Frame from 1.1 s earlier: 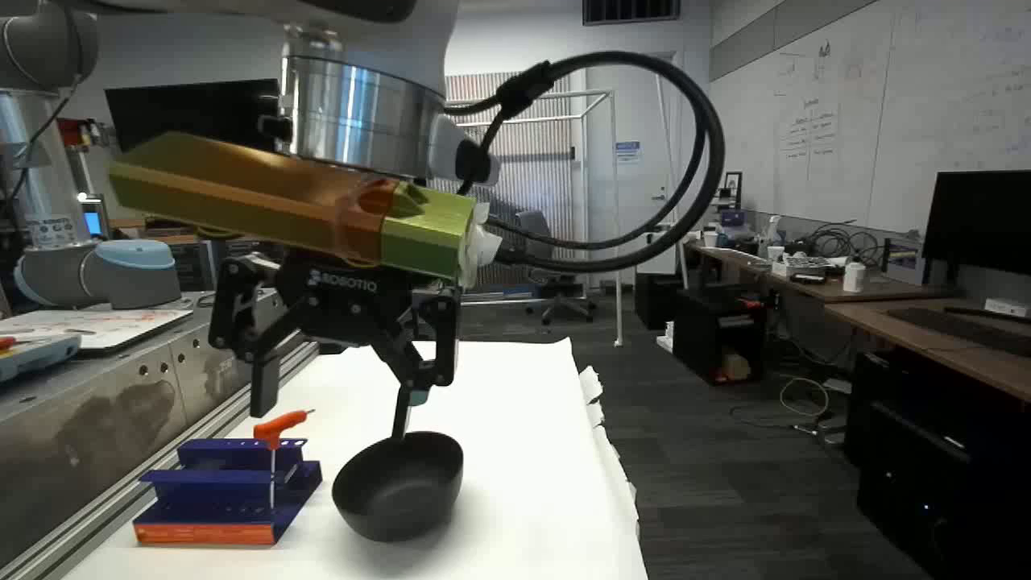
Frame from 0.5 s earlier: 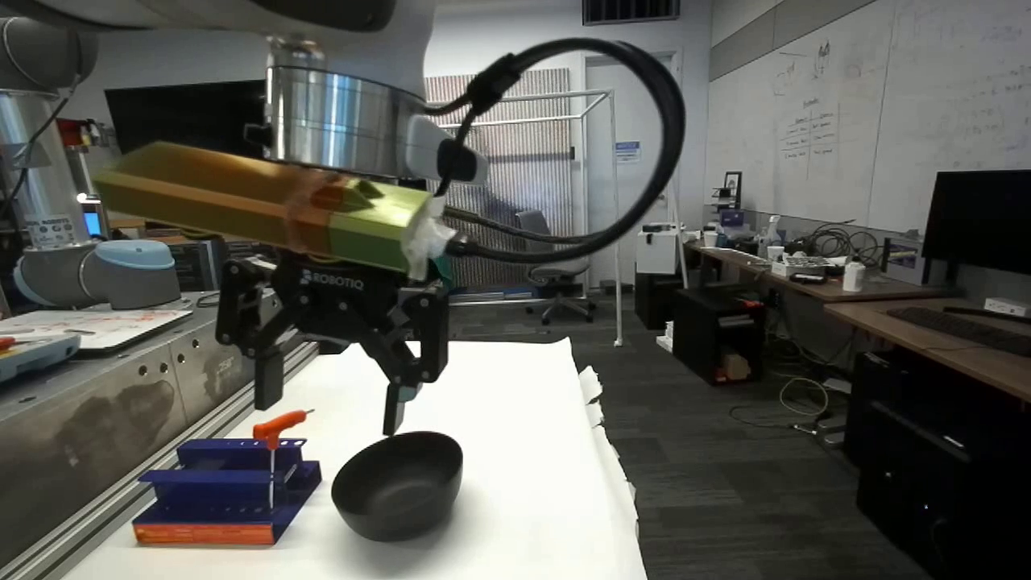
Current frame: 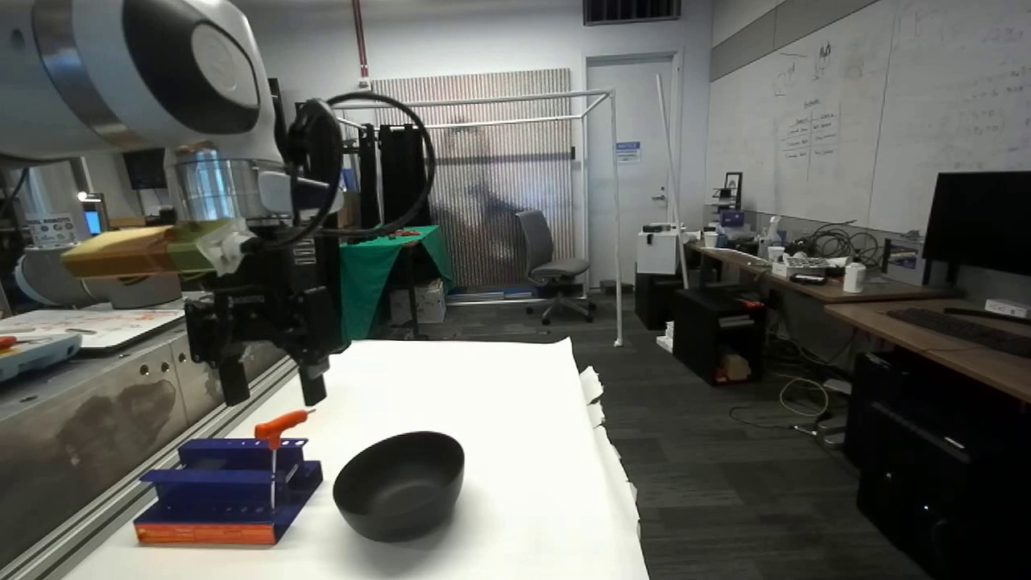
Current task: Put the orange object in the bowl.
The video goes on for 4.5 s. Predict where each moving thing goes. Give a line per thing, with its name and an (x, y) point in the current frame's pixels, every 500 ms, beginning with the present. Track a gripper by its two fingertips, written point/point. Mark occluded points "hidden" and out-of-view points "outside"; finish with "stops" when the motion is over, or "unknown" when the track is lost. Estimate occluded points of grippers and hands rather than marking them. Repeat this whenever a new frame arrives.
orange T-handle hex key: (277, 438) (277, 438) (277, 438) (276, 437) (274, 435) (289, 434) (324, 437) (359, 439) (374, 446) (371, 457)
gripper: (316, 403)/(243, 403) (296, 437)/(228, 444) (282, 441)/(217, 449) (300, 437)/(245, 442) (295, 444)/(275, 446) (278, 406)/(265, 407) (310, 345)/(297, 349) (383, 408)/(373, 413) (386, 443)/(367, 450) (359, 430)/(308, 436)

